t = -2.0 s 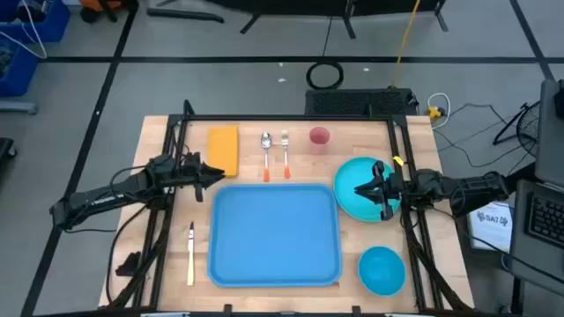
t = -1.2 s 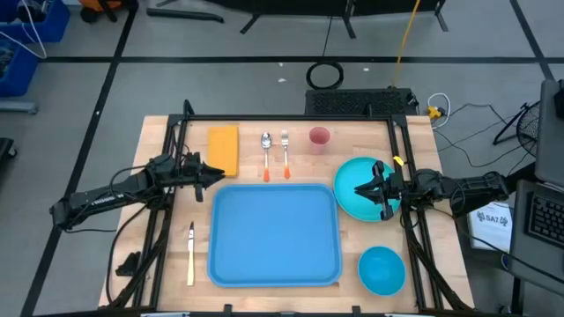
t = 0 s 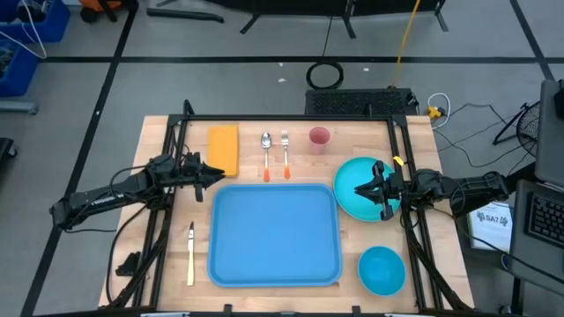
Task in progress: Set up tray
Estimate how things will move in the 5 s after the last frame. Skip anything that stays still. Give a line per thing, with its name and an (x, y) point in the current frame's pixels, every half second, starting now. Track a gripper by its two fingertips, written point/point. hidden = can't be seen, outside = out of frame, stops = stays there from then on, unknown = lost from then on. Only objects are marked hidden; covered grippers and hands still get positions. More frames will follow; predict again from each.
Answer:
pink cup: (319, 140) (319, 140) (319, 140) (319, 140) (319, 140) (319, 140) (319, 140) (320, 140) (319, 143) (314, 160) (314, 187)
robot's left gripper: (225, 172)/(225, 176) (222, 159)/(223, 164) (218, 150)/(219, 154) (219, 152)/(221, 156) stops
robot's right gripper: (354, 192)/(353, 190) (354, 192)/(353, 190) (355, 190)/(355, 188) (358, 182)/(358, 180) (356, 136)/(357, 135) (342, 111)/(342, 111) (326, 128)/(331, 124) (324, 134)/(330, 128) (328, 137)/(329, 136) (317, 136)/(318, 136) (320, 187)/(320, 187)

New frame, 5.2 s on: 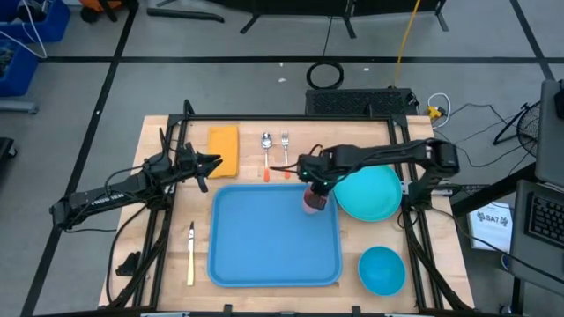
teal plate: (368, 188) (368, 188) (368, 188) (368, 188) (368, 188) (368, 188) (368, 188) (368, 188) (365, 184) (361, 177) (349, 166)
robot's right gripper: (317, 190)/(317, 190) (315, 187)/(315, 186) (313, 185)/(317, 177) (364, 151)/(372, 145) (339, 171)/(345, 167) (336, 176)/(341, 173) (376, 167)/(383, 164) (390, 172)/(398, 169) (390, 176)/(397, 174) (389, 179)/(396, 177) (391, 168)/(392, 168)

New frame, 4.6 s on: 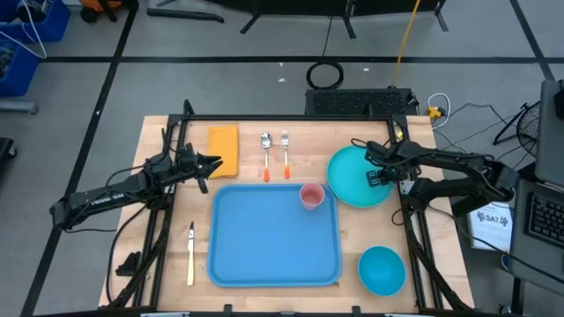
teal plate: (360, 176) (346, 163) (330, 145) (310, 178) (286, 241) (282, 258) (288, 250) (291, 248) (293, 247) stops
robot's right gripper: (390, 179)/(396, 177) (390, 163)/(390, 162) (362, 132)/(362, 132) (332, 138)/(332, 138) (295, 202)/(295, 202) (294, 218)/(294, 218) (305, 213)/(305, 213) (306, 218)/(307, 216) (296, 226)/(296, 223) (306, 236)/(306, 236) (325, 240)/(325, 240)

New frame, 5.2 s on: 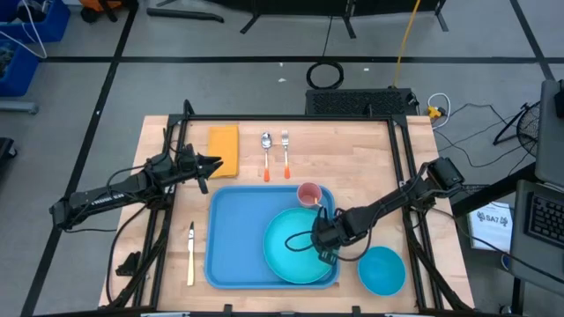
blue bowl: (382, 270) (382, 270) (382, 270) (382, 272) (377, 275) (365, 264) (343, 254) (315, 245) (307, 248) stops
robot's right gripper: (329, 239)/(329, 239) (328, 241)/(328, 241) (380, 243)/(382, 241) (383, 256)/(390, 252) (386, 258)/(392, 254) (379, 247)/(379, 247) (355, 241)/(355, 240) (321, 228)/(321, 228) (312, 227)/(312, 227) (310, 230)/(311, 227) (310, 217)/(312, 210)

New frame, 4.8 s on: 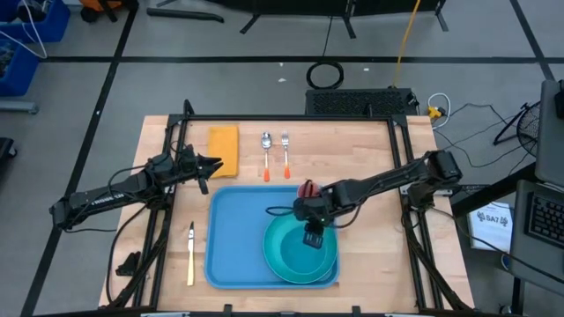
robot's left gripper: (222, 159)/(223, 163) (221, 159)/(223, 163) (221, 159)/(223, 163) (221, 159)/(223, 163) (221, 159)/(223, 163) (220, 159)/(222, 162) (202, 172)/(206, 173) (203, 177)/(207, 177) (208, 178)/(211, 178) stops
robot's right gripper: (308, 231)/(310, 224) (322, 187)/(324, 179) (343, 169)/(346, 163) (353, 153)/(356, 146) (359, 152)/(363, 146) (358, 156)/(361, 150) stops

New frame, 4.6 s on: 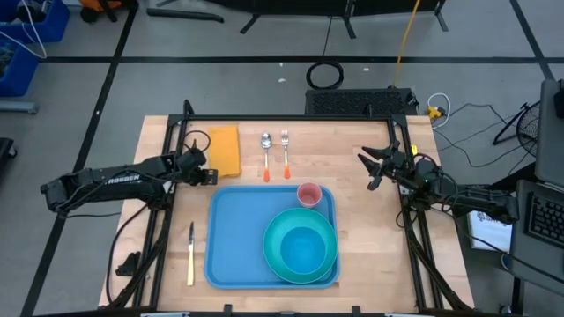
folded yellow napkin: (224, 151) (224, 151) (224, 151) (224, 151) (226, 149) (227, 148) (229, 152) (238, 170) (240, 197) (238, 219) (239, 233)
robot's left gripper: (208, 179)/(212, 179) (210, 175)/(213, 175) (210, 173)/(214, 173) (211, 176)/(215, 176) (214, 175)/(221, 175) (216, 176)/(222, 175) (222, 171)/(223, 171) (237, 187)/(238, 187) (234, 219)/(234, 219) (227, 242)/(227, 242) (230, 262)/(230, 262)

